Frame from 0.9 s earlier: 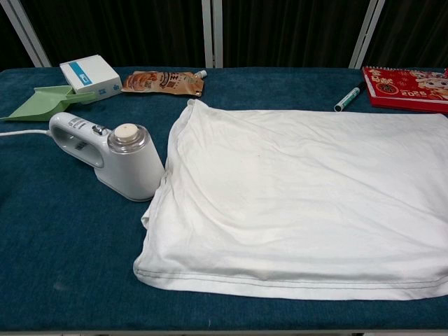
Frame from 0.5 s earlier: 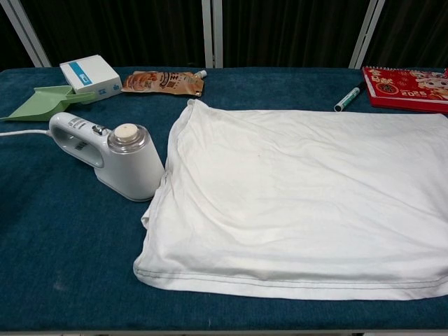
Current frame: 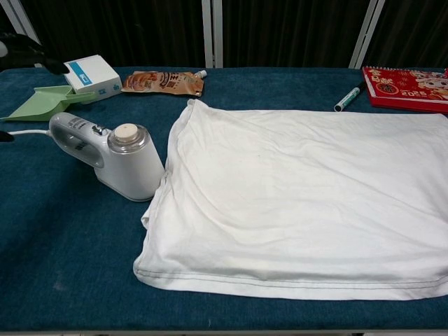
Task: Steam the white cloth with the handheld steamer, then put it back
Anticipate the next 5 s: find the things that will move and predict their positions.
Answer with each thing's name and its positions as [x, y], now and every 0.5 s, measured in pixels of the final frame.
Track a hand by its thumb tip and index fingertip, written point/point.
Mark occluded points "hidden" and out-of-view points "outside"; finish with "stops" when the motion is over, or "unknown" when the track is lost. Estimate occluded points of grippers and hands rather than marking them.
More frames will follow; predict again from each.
white handheld steamer: [113, 156] [113, 156] [113, 156] [113, 156] [113, 158] [105, 161] [94, 148] [118, 127] [194, 127] [211, 144] [173, 132]
left robot hand: [13, 139]/[68, 71] [59, 153]/[104, 118] [74, 165]/[113, 129] [79, 171]/[115, 134] [83, 175]/[113, 138] [83, 174]/[101, 145] [76, 160]/[86, 130] [99, 143]/[102, 106] [176, 145]/[174, 104] [201, 159]/[195, 124] [167, 145]/[159, 113]

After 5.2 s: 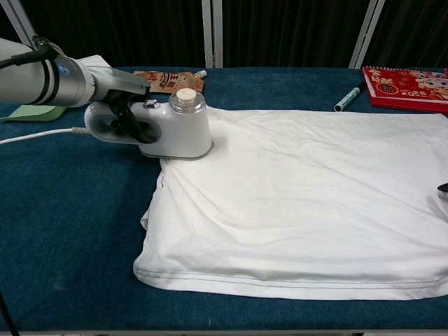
white handheld steamer: [158, 127] [184, 131] [198, 171] [117, 156] [189, 147] [261, 168] [214, 131] [180, 111] [155, 110] [98, 114] [83, 126]
left robot hand: [154, 140]/[145, 108] [178, 146]/[170, 112] [190, 185]/[188, 150] [112, 170]/[104, 133] [181, 165]/[174, 125] [250, 180]/[251, 148] [211, 145]/[202, 115] [180, 127]/[165, 97] [155, 127]/[138, 97] [95, 130]/[84, 96] [64, 143]/[78, 95]
right robot hand: [438, 188]/[447, 185] [436, 187]/[447, 184] [433, 187]/[447, 183] [432, 186]/[447, 181] [434, 188]/[447, 183] [439, 190]/[447, 187] [440, 189]/[447, 186] [440, 187]/[447, 184] [442, 183]/[447, 181] [444, 178]/[447, 176] outside

